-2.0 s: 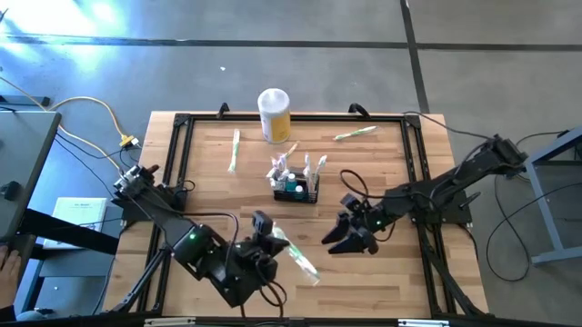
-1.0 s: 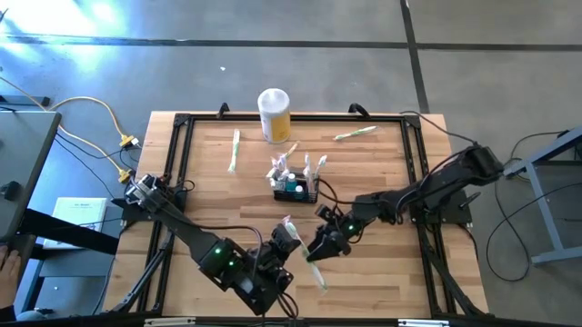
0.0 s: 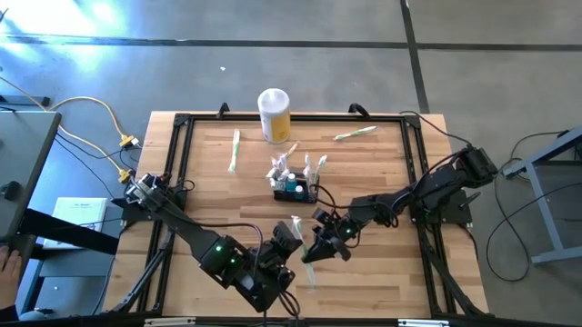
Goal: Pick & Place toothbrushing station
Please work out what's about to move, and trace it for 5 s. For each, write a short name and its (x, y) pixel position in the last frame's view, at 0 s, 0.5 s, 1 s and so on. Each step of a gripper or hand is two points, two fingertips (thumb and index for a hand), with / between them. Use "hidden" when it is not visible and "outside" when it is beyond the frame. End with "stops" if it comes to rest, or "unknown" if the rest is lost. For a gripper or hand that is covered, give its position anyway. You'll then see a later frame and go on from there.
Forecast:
wrapped green and white toothbrush: (305, 253) (307, 259) (319, 234) (333, 190) (326, 172) (317, 170) stops
robot's left gripper: (301, 242)/(301, 242) (300, 253)/(298, 256) (291, 247)/(287, 256) (276, 235)/(273, 245) (283, 223)/(280, 233) (289, 211)/(288, 221) (291, 204)/(290, 214) (291, 201)/(290, 212) (288, 189)/(286, 199) stops
robot's right gripper: (305, 262)/(305, 262) (306, 264)/(306, 264) (315, 249)/(315, 249) (333, 189)/(333, 188) (324, 169)/(325, 169) (314, 169)/(314, 168) (312, 172)/(312, 171) (312, 174)/(313, 172) (313, 178)/(314, 173) stops

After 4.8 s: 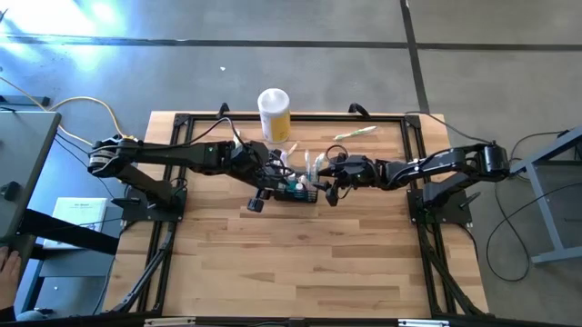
wrapped green and white toothbrush: (356, 133) (356, 133) (356, 133) (356, 133) (356, 133) (356, 133) (356, 133) (356, 133) (358, 138) (357, 144) (359, 139)
hand on the right: outside outside outside outside outside (403, 323)/(395, 306) (400, 314)/(381, 288) (397, 316)/(379, 289) (390, 321)/(375, 298) outside outside
robot's left gripper: (289, 185)/(285, 195) (288, 186)/(285, 195) (289, 185)/(286, 194) (276, 180)/(274, 190) (262, 182)/(260, 191) (259, 192)/(256, 201) (257, 193)/(254, 202) (255, 194)/(252, 202) (255, 194)/(252, 203) (259, 204)/(255, 213) (259, 213)/(255, 223)
robot's right gripper: (312, 183)/(316, 174) (316, 182)/(320, 173) (320, 183)/(324, 174) (339, 177)/(342, 167) (356, 142)/(360, 133) (352, 141)/(355, 131) (348, 137)/(349, 128) (349, 145)/(349, 136) (349, 147)/(349, 144) (345, 154)/(345, 153) (345, 138)/(345, 138)

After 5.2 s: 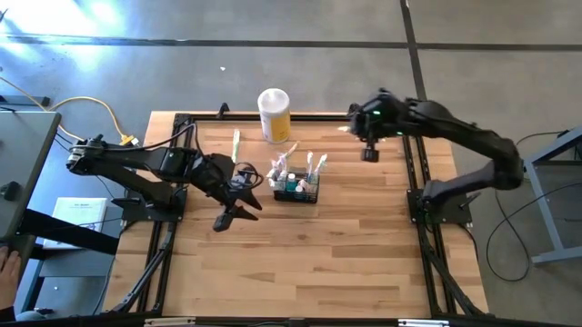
wrapped green and white toothbrush: (362, 134) (385, 143) (361, 157) (338, 171) (317, 180) (309, 176) (307, 179) stops
robot's left gripper: (261, 210)/(258, 220) (263, 211)/(259, 221) (247, 242)/(240, 251) (248, 254)/(240, 264) (247, 263)/(239, 272) (244, 272)/(236, 281) stops
robot's right gripper: (353, 133)/(353, 133) (379, 139)/(379, 139) (358, 167)/(358, 167) (331, 186)/(331, 186) (319, 172)/(319, 172) (309, 170)/(309, 170) (311, 171)/(311, 171) (314, 179)/(314, 179) (309, 188)/(309, 188) (307, 192)/(307, 192) (308, 193)/(312, 185)

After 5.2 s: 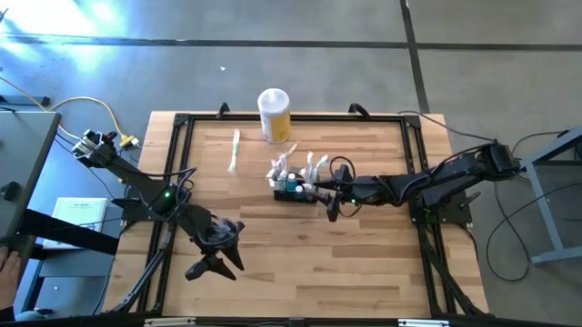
wrapped green and white toothbrush: (234, 151) (234, 151) (234, 151) (234, 151) (234, 151) (234, 151) (234, 151) (234, 150) (231, 150) (219, 152) (232, 131)
robot's left gripper: (243, 271)/(236, 280) (251, 256)/(246, 265) (259, 199)/(258, 207) (242, 161)/(248, 166) (223, 155)/(230, 158) (226, 157)/(233, 159) (227, 162)/(234, 164) (225, 169)/(231, 171) (226, 172)/(226, 172) (213, 172)/(213, 172) (221, 161)/(221, 161)
robot's right gripper: (310, 193)/(313, 185) (319, 190)/(320, 182) (340, 196)/(339, 186) (346, 200)/(344, 191) (345, 180)/(345, 171) (344, 164)/(345, 156) (340, 166)/(341, 158) (340, 166)/(341, 158) (340, 166)/(341, 158) (341, 169)/(342, 161) (341, 173)/(340, 165)

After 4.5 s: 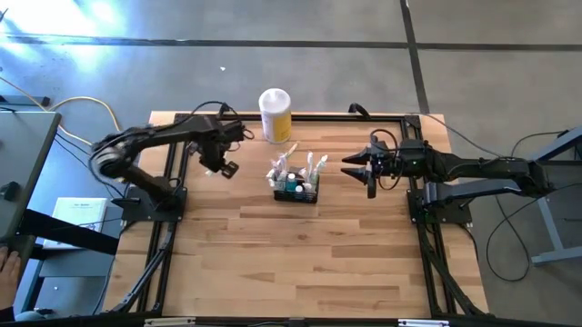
wrapped green and white toothbrush: (219, 152) (232, 131) (257, 146) (285, 170) (305, 186) (320, 195) (330, 198) (331, 193) (330, 193) (330, 192) (332, 185)
robot's left gripper: (213, 172)/(213, 172) (221, 161)/(221, 161) (257, 158)/(257, 159) (284, 162)/(284, 162) (293, 151)/(293, 152) (314, 164)/(314, 165) (322, 165)/(321, 165) (323, 163)/(323, 163) (323, 163)/(323, 163) (326, 164)/(324, 165) (328, 162)/(321, 170)
robot's right gripper: (341, 169)/(342, 161) (341, 173)/(340, 165) (345, 180)/(342, 172) (352, 182)/(347, 175) (356, 179)/(349, 172) (344, 175)/(339, 170) (334, 188)/(325, 181) (329, 192)/(323, 186) (327, 192)/(326, 191) (327, 193)/(326, 192) (327, 187)/(326, 186)

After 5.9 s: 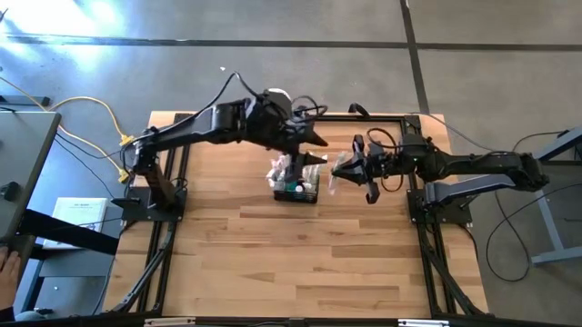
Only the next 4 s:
wrapped green and white toothbrush: (336, 174) (336, 174) (336, 174) (336, 174) (326, 181) (297, 188) (257, 189) (272, 184) (276, 175)
robot's left gripper: (326, 147)/(325, 162) (335, 156)/(334, 171) (344, 157)/(343, 171) (342, 163)/(342, 164) (335, 167)/(335, 168) (309, 175)/(309, 176) (270, 179)/(270, 180) (272, 171)/(272, 172) (277, 161)/(277, 161)
robot's right gripper: (332, 172)/(332, 172) (331, 172)/(331, 171) (331, 172)/(331, 171) (331, 173)/(331, 172) (332, 176)/(331, 169) (346, 172)/(344, 160) stops

